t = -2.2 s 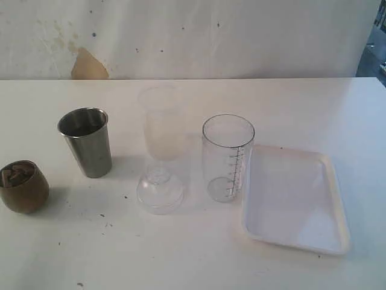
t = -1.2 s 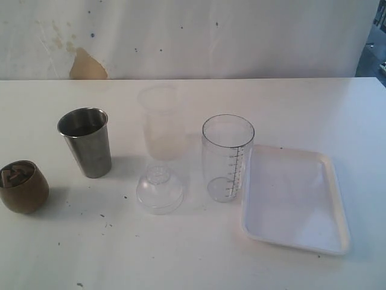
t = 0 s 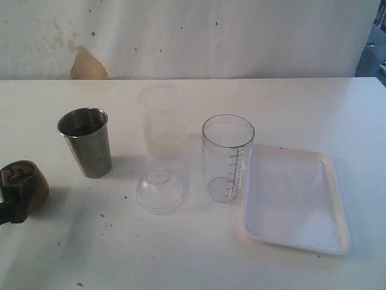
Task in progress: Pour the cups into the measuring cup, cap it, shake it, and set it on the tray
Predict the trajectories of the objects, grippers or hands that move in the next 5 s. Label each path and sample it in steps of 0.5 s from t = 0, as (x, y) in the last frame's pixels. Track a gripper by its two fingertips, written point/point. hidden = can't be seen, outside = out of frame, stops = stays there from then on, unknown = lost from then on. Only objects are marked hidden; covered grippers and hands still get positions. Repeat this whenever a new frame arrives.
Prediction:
brown wooden cup: (24, 187) (24, 187) (24, 186) (25, 184) (26, 176) (50, 139) (89, 84) (171, 57) (187, 63) (203, 68) (217, 73)
brown blocks and gold coins: (17, 176) (17, 176) (17, 176) (19, 173) (20, 165) (43, 127) (82, 72) (170, 43) (190, 52) (210, 61) (226, 70)
robot's left gripper: outside/(33, 180) outside/(47, 187) (6, 186)/(57, 183) (11, 184)/(60, 181) (23, 184)/(60, 184) (17, 153)/(55, 153) (79, 100)/(112, 106) (166, 65)/(200, 76) (202, 67)/(230, 93) (205, 64)/(227, 97) (212, 58)/(228, 97)

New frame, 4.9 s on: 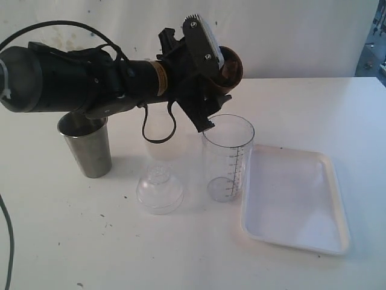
brown wooden cup: (217, 72) (218, 74) (220, 75) (217, 82) (218, 85) (218, 87) (226, 85) (227, 89) (226, 89) (215, 89) (219, 91)
brown blocks and gold coins: (226, 69) (228, 75) (231, 77) (230, 86) (231, 92) (231, 97) (238, 98) (238, 111) (236, 112) (226, 111) (228, 115)
robot's left gripper: (211, 59)/(228, 97) (215, 58)/(227, 99) (219, 55)/(228, 98) (219, 60)/(222, 103) (222, 63)/(221, 106) (225, 63)/(219, 107) (239, 60)/(229, 104) (240, 63)/(222, 103) (241, 65)/(220, 102) (229, 67)/(212, 105) (242, 65)/(221, 99)

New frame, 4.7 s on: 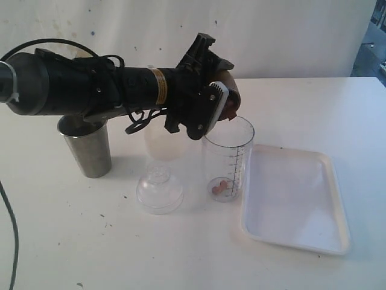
brown wooden cup: (218, 89) (220, 92) (222, 91) (223, 95) (225, 69) (229, 51) (233, 54) hidden hidden (0, 138) (0, 143)
brown blocks and gold coins: (228, 111) (228, 117) (224, 178) stops
robot's left gripper: (232, 66)/(215, 104) (238, 69)/(216, 101) (241, 67)/(218, 99) (244, 74)/(220, 103) (243, 42)/(232, 83) (233, 19)/(231, 64) outside/(223, 30) (5, 5)/(52, 6) outside/(10, 128) outside/(19, 130) outside/(20, 130)

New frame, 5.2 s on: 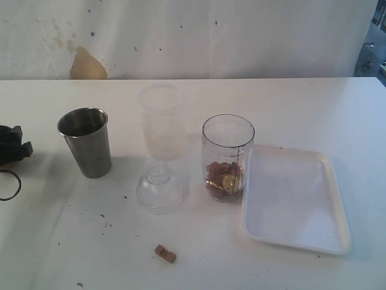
brown wooden cup: (0, 146) (0, 147) (0, 147) (0, 147) (9, 145) (29, 143) (34, 143) (34, 143) (34, 143) (34, 143) hidden
robot's left gripper: outside/(19, 130) outside/(9, 104) outside outside outside (14, 147)/(14, 147) outside (19, 151)/(41, 152) (152, 223)/(154, 261) (163, 233)/(159, 264) (173, 245)/(166, 275)

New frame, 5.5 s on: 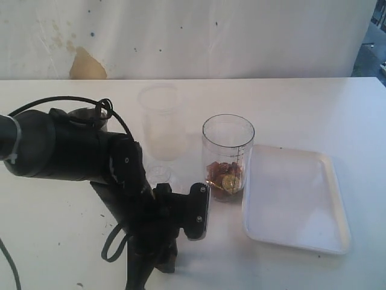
robot's left gripper: (174, 256)/(170, 273) (178, 227)/(176, 237) (247, 98)/(250, 108) (243, 111)/(247, 118) (218, 53)/(248, 85) (63, 35)/(114, 48) (34, 97)/(103, 103) (40, 161)/(98, 157) (74, 145)/(122, 149) (82, 140)/(128, 145) (69, 142)/(117, 142)

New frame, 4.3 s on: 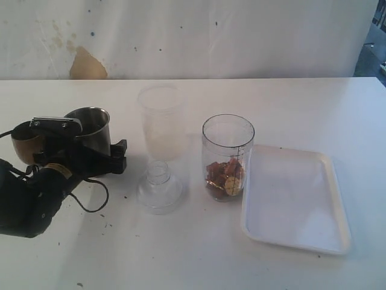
steel cup: (88, 141) (88, 141) (88, 141) (87, 140) (90, 122) (105, 87) (133, 83) (165, 100) (183, 91) (180, 92) (191, 92)
robot's left gripper: (80, 141)/(126, 145) (70, 142)/(118, 142) (70, 140)/(118, 141) (80, 139)/(114, 140) (84, 135)/(118, 138) (88, 78)/(125, 86) (160, 75)/(190, 98) (166, 97)/(191, 126) (177, 81)/(198, 115) (174, 83)/(196, 115) (183, 81)/(207, 112)

